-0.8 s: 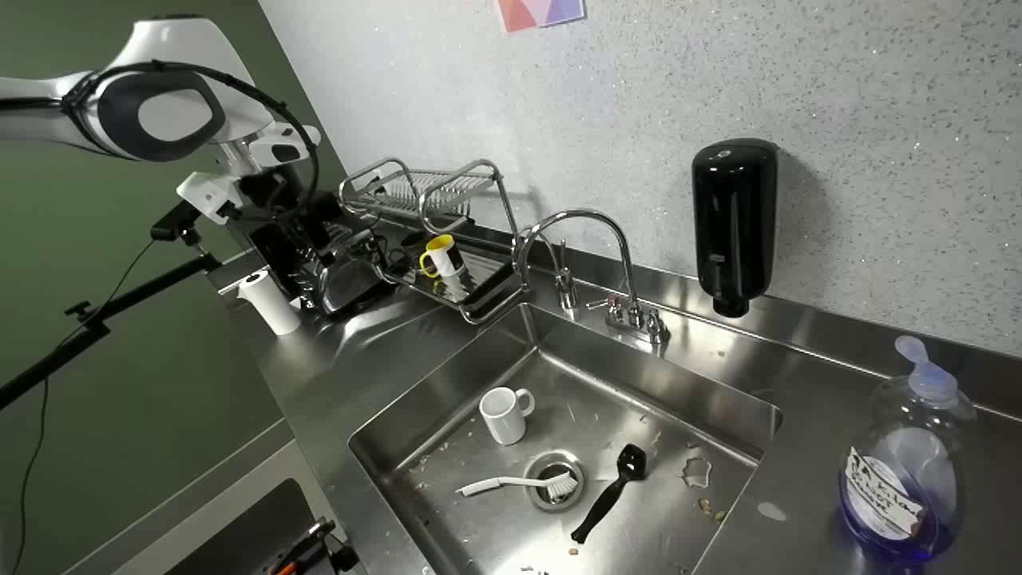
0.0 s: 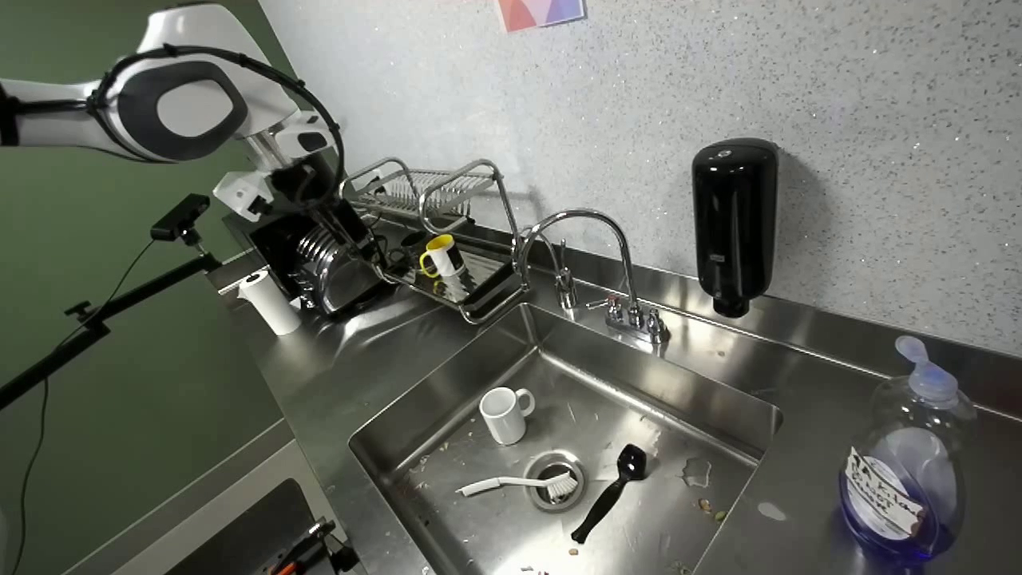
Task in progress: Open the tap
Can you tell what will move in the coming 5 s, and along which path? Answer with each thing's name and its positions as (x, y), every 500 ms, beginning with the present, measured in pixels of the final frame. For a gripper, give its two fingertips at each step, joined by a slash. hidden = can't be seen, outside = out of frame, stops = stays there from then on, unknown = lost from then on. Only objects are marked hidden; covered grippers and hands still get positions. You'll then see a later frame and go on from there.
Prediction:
gripper: (374, 255)/(349, 241) (478, 273)/(453, 262) (512, 297)/(489, 284) (527, 313)/(504, 294) (599, 337)/(573, 311) (617, 340)/(589, 316) (628, 345)/(604, 318) (648, 339)/(634, 322) (650, 327)/(649, 327) stops

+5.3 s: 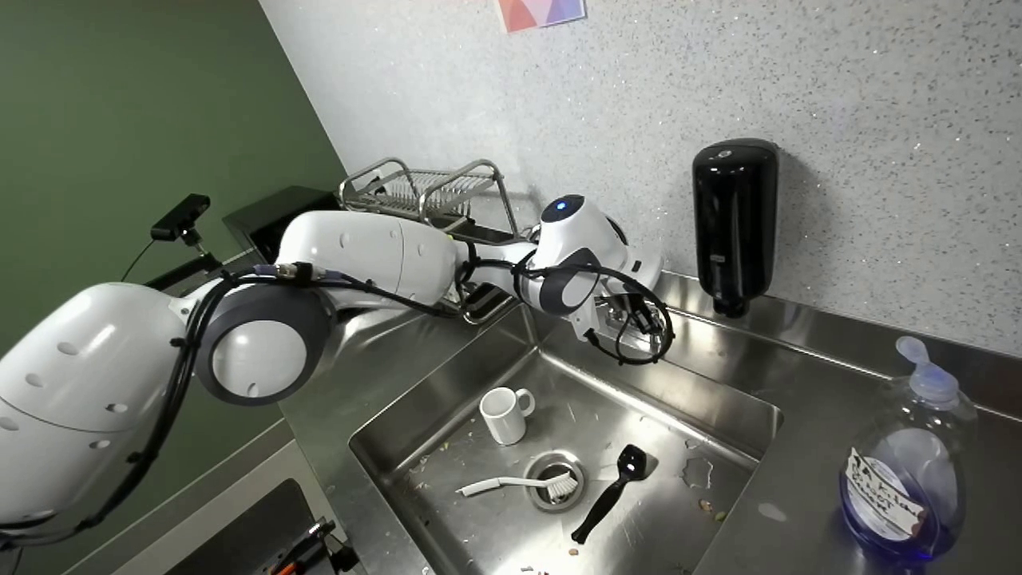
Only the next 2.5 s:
gripper: (656, 331)/(655, 331) (662, 331)/(662, 330) (663, 331)/(663, 330) (669, 334)/(668, 334) (683, 327)/(683, 326) (644, 320)/(644, 320)

